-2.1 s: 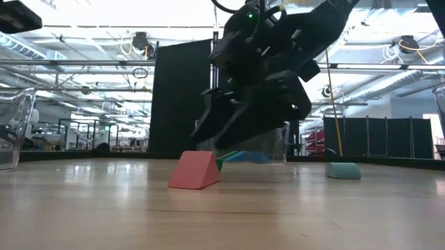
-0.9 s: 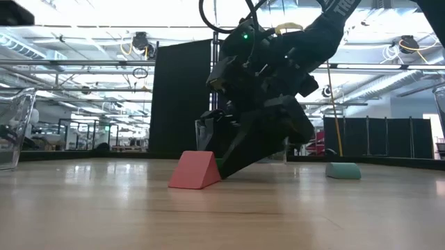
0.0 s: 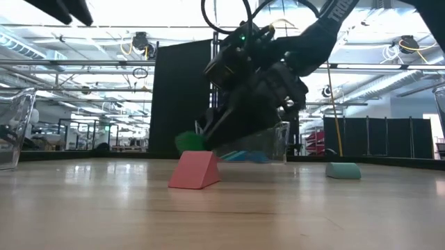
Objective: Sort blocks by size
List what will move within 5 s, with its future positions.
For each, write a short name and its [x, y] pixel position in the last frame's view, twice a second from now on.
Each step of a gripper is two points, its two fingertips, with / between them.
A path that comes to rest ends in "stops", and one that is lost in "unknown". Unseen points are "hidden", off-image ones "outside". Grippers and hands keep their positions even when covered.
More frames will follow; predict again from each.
green rounded block: [191, 144] [175, 108] [161, 67] [161, 66] [161, 58] [162, 59] [162, 60] [157, 55] [123, 57] [71, 56] [19, 57]
robot's left gripper: [92, 14]/[72, 11] [121, 11]/[106, 9] [136, 25]/[120, 26] [157, 27]/[142, 30] [168, 44]/[153, 49] [176, 46]/[162, 52] [172, 48]/[166, 51] [164, 43]/[159, 46] [136, 47]/[130, 48] [82, 50]/[74, 48] [27, 50]/[15, 46]
robot's right gripper: [205, 145]/[196, 150] [188, 108]/[180, 118] [168, 64]/[162, 77] [168, 64]/[163, 76] [167, 55]/[161, 68] [167, 55]/[161, 68] [167, 54]/[162, 68] [172, 79]/[166, 95] [189, 123]/[185, 134] [210, 150]/[207, 158] [265, 154]/[258, 157]

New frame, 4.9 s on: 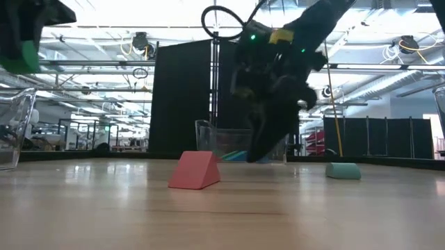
pale teal half-cylinder block: [343, 171] [343, 171] [343, 171] [343, 171] [343, 171] [343, 171] [352, 172] [342, 172] [339, 172] [344, 172] [348, 172]
robot's left gripper: [32, 50]/[21, 46] outside outside outside outside outside outside outside outside [12, 14]/outside outside
robot's right gripper: [254, 157]/[249, 160] [287, 133]/[275, 139] [341, 137]/[325, 144] [348, 138]/[333, 146] [354, 153]/[325, 150] [351, 162]/[321, 156] [365, 182]/[331, 176] [362, 174]/[325, 167] [355, 173]/[318, 167] [360, 172]/[330, 169] [362, 178]/[331, 175]

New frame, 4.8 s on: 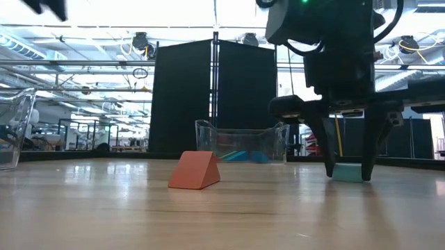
pale teal half-cylinder block: [348, 172] [347, 172] [345, 172] [342, 172] [353, 172] [361, 172] [361, 172] [366, 172] [364, 172] [338, 169] [334, 168]
robot's left gripper: [62, 10]/[39, 0] outside [165, 12]/[156, 12] [184, 39]/[178, 40] [195, 57]/[193, 57] [217, 100]/[216, 104] [224, 102]/[225, 105] [224, 103]/[224, 106] [224, 104]/[224, 107] stops
robot's right gripper: [362, 177]/[333, 175] [362, 178]/[331, 175] [359, 177]/[329, 175] [342, 175]/[316, 172] [358, 173]/[334, 170] [339, 155]/[321, 155] [367, 156]/[351, 157] [374, 164]/[355, 164] [397, 162]/[371, 165] [383, 173]/[364, 169] [356, 171]/[343, 165]

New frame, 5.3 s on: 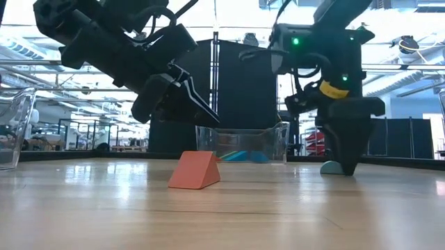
pale teal half-cylinder block: [334, 168] [334, 168] [312, 158] [281, 140] [242, 107] [237, 101] [237, 100] [236, 97] [214, 81] [124, 47] [11, 28]
robot's left gripper: [219, 110]/[220, 114] [220, 110]/[220, 114] [220, 110]/[220, 114] [225, 104]/[223, 109] [235, 89]/[229, 96] [247, 75]/[242, 82] [246, 78]/[242, 82] [245, 74]/[243, 79] [234, 57]/[234, 61] [151, 35]/[147, 31] outside
robot's right gripper: [347, 172]/[340, 167] [343, 178]/[338, 174] [330, 172]/[326, 170] [293, 148]/[289, 153] [249, 108]/[245, 119] [243, 101]/[239, 113] [245, 100]/[240, 112] [245, 96]/[240, 109] [250, 106]/[243, 125] [250, 97]/[236, 115] [249, 97]/[234, 113]

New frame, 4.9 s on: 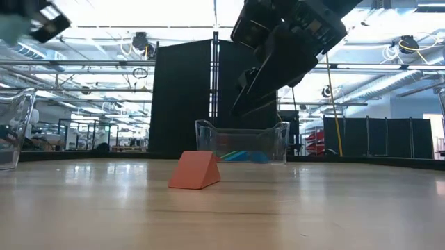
pale teal half-cylinder block: [11, 28] hidden hidden hidden [2, 155] stops
robot's left gripper: [36, 10]/outside outside outside outside outside outside [57, 11]/outside [107, 29]/[101, 19] [111, 40]/[106, 32] [115, 39]/[110, 32] [122, 44]/[118, 38]
robot's right gripper: [249, 97]/[235, 114] [249, 98]/[234, 113] [245, 94]/[228, 108] [226, 89]/[215, 100] [232, 134]/[214, 134] [236, 133]/[207, 135] [224, 163]/[191, 164] [218, 178]/[195, 177] [231, 159]/[199, 159] [222, 132]/[182, 124] [224, 144]/[175, 132]

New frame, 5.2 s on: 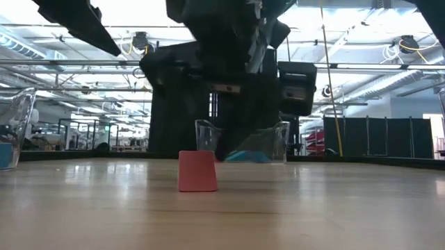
red triangular block: [197, 172] [205, 171] [214, 170] [223, 168] [234, 164] [232, 156] [214, 121] [208, 96] [199, 78] [201, 77] [199, 72]
robot's left gripper: [122, 45]/[118, 39] [121, 45]/[117, 38] [122, 44]/[118, 37] [137, 30]/[133, 22] [146, 79]/[144, 81] [144, 82]/[137, 88] [167, 71]/[159, 79] [200, 69]/[195, 86] [206, 72]/[202, 86] [208, 70]/[205, 80] [205, 61]/[203, 73]
robot's right gripper: [217, 151]/[168, 140] [238, 185]/[187, 178] [228, 181]/[205, 181] [256, 173]/[238, 178] [255, 169]/[242, 173] [256, 164]/[245, 170] [223, 120]/[215, 126] [217, 100]/[210, 107] [207, 81]/[200, 89] stops

